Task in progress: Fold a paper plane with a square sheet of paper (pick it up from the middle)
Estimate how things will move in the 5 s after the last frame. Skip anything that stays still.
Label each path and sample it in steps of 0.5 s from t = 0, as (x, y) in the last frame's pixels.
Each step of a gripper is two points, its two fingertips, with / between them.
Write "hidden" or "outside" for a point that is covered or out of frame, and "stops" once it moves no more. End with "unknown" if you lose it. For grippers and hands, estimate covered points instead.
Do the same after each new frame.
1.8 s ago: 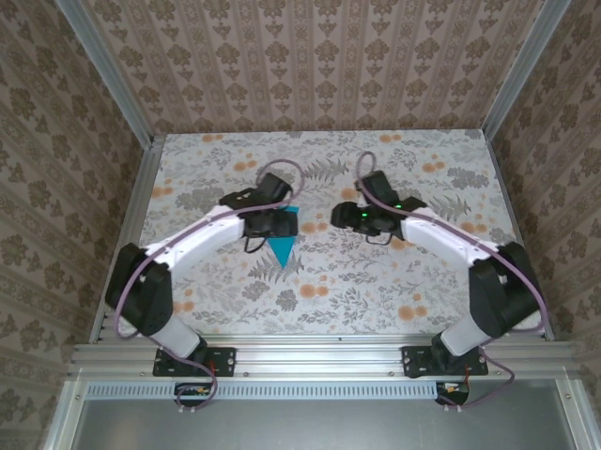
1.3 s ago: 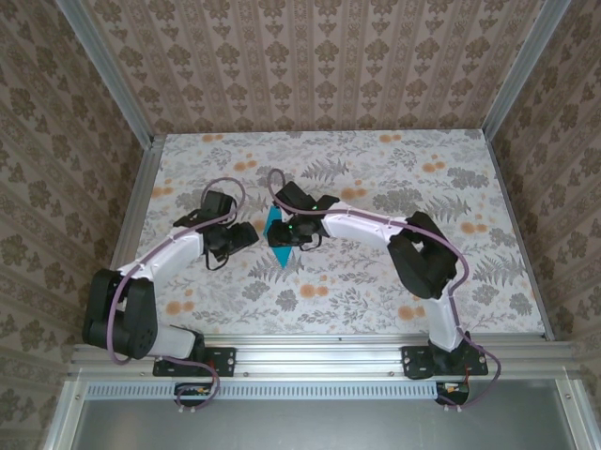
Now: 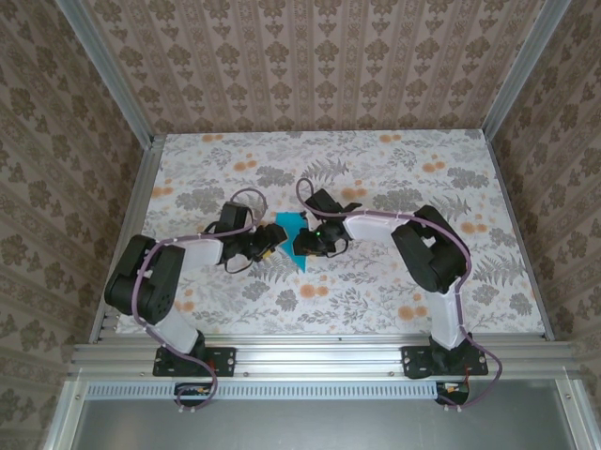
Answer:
teal folded paper: (294, 235) (299, 236) (304, 237) (307, 237) (309, 237) (311, 236) (314, 237) (320, 240) (323, 242) (326, 242) (328, 243)
robot's left gripper: (274, 249)/(286, 238) (291, 247)/(292, 246) (297, 244)/(297, 244) (295, 243)/(300, 241) (296, 254)/(303, 252) (301, 257)/(304, 256) (299, 256)/(300, 256) (303, 257)/(304, 257) (304, 259)/(304, 260) (303, 260)/(304, 260) (296, 254)/(308, 261)
robot's right gripper: (296, 254)/(303, 254) (300, 254)/(307, 256) (308, 243)/(313, 244) (308, 245)/(312, 246) (311, 247)/(313, 248) (316, 247)/(319, 249) (315, 229)/(323, 236) (310, 226)/(321, 235) (310, 231)/(320, 239) (314, 234)/(318, 237) (321, 238)/(322, 238)

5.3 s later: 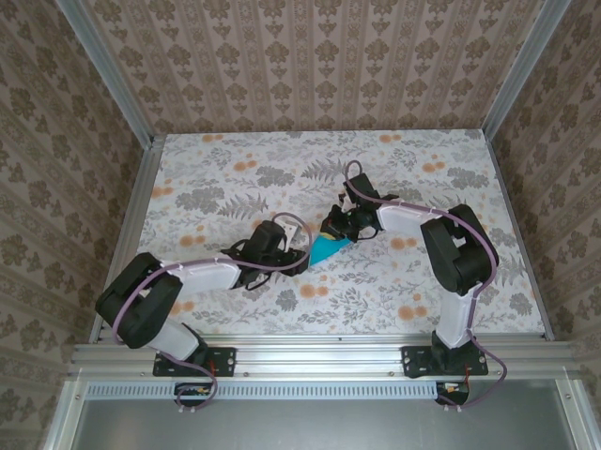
robot's left gripper: (293, 254)/(306, 258) (299, 260)/(307, 262) (301, 265)/(304, 265) (301, 264)/(305, 266) (301, 264)/(305, 266) (301, 264)/(308, 267) (304, 263)/(310, 266) (307, 261)/(309, 263) (306, 261)/(313, 265) (301, 253)/(314, 257) (305, 254)/(315, 254)
robot's right gripper: (321, 233)/(321, 233) (320, 233)/(321, 233) (321, 233)/(321, 233) (326, 241)/(326, 241) (328, 245)/(328, 245) (329, 248)/(329, 248) (325, 239)/(326, 239) (328, 244)/(329, 245) stops

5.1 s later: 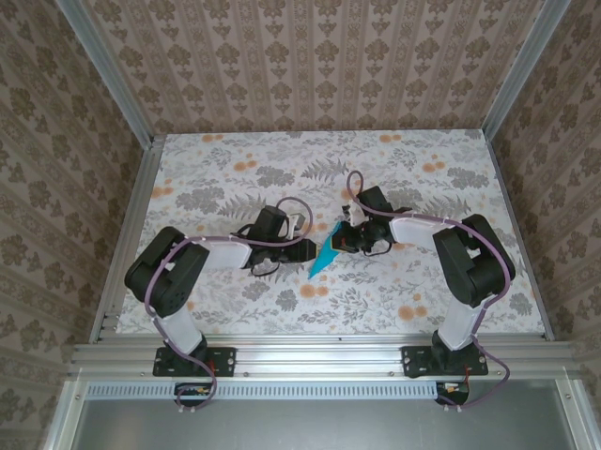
robot's left gripper: (307, 253)/(316, 252) (313, 251)/(319, 250) (313, 250)/(320, 248) (318, 251)/(324, 249) (322, 255)/(326, 254) (324, 256)/(329, 256) (325, 257)/(330, 257) (326, 258)/(332, 258) (321, 256)/(330, 255) (326, 258)/(330, 257) (329, 258)/(333, 258)
robot's right gripper: (331, 247)/(331, 247) (331, 248)/(331, 248) (331, 248)/(332, 248) (332, 248)/(333, 248) (333, 248)/(336, 249) (338, 245)/(344, 248) stops

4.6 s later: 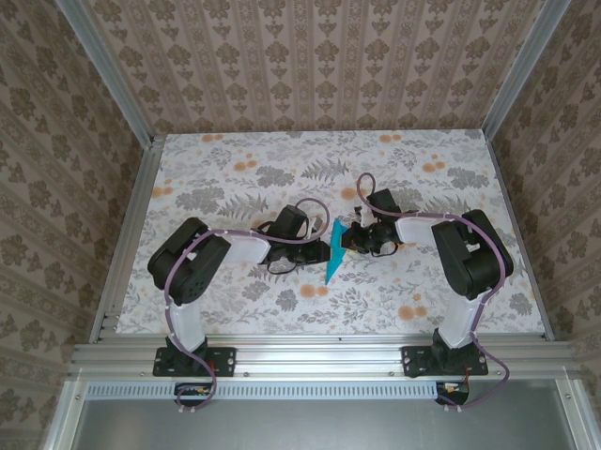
robot's left gripper: (326, 258)/(330, 257) (330, 258)/(334, 258) (330, 260)/(336, 260) (329, 261)/(335, 261) (328, 261)/(336, 262) (328, 261)/(336, 262) (325, 257)/(336, 259) (335, 258)/(339, 258) (333, 265)/(335, 265) stops

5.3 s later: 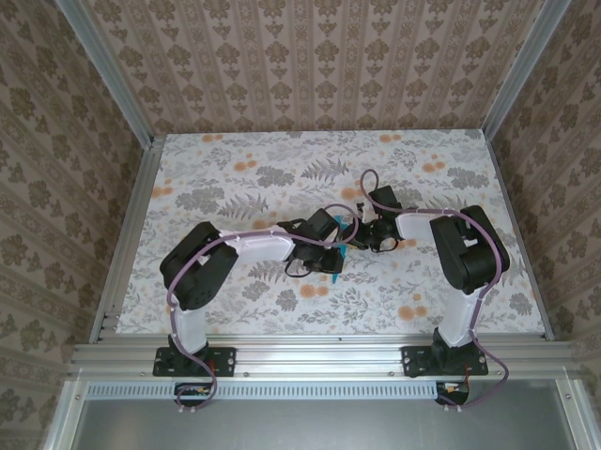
robot's left gripper: (334, 269)/(338, 269) (336, 272)/(341, 273) (338, 275)/(343, 276) (340, 284)/(344, 285) (333, 258)/(337, 258) (334, 262)/(336, 261) stops
robot's right gripper: (343, 242)/(345, 243) (343, 242)/(344, 243) (343, 242)/(344, 243) (343, 242)/(344, 242) (343, 241)/(344, 241) (342, 240)/(344, 240) (341, 238)/(344, 240) (351, 231)/(355, 233) (348, 237)/(352, 238) (345, 233)/(349, 234) (339, 242)/(341, 243)

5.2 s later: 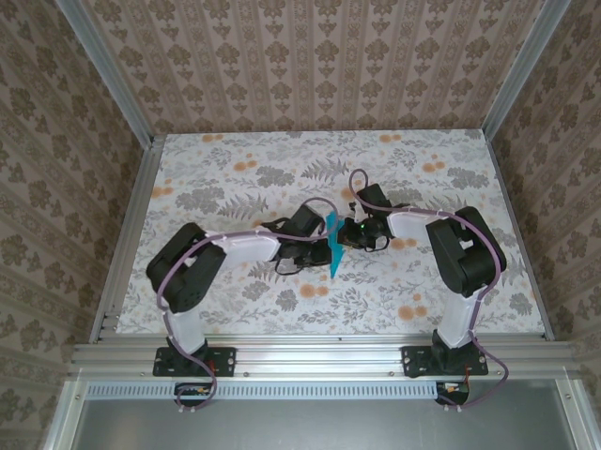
robot's left gripper: (326, 260)/(328, 260) (323, 239)/(325, 239) (324, 247)/(324, 247) (323, 248)/(324, 248) (323, 248)/(324, 248) (323, 249)/(325, 248) (322, 248)/(325, 247) (320, 238)/(324, 236) (318, 238)/(322, 236) (318, 235)/(323, 233) (308, 217)/(313, 215)
robot's right gripper: (338, 242)/(340, 243) (331, 247)/(332, 247) (330, 246)/(331, 247) (330, 245)/(331, 246) (329, 254)/(330, 255) (323, 264)/(324, 264) (323, 270)/(324, 270) (323, 270)/(325, 271) (324, 271)/(325, 271) stops

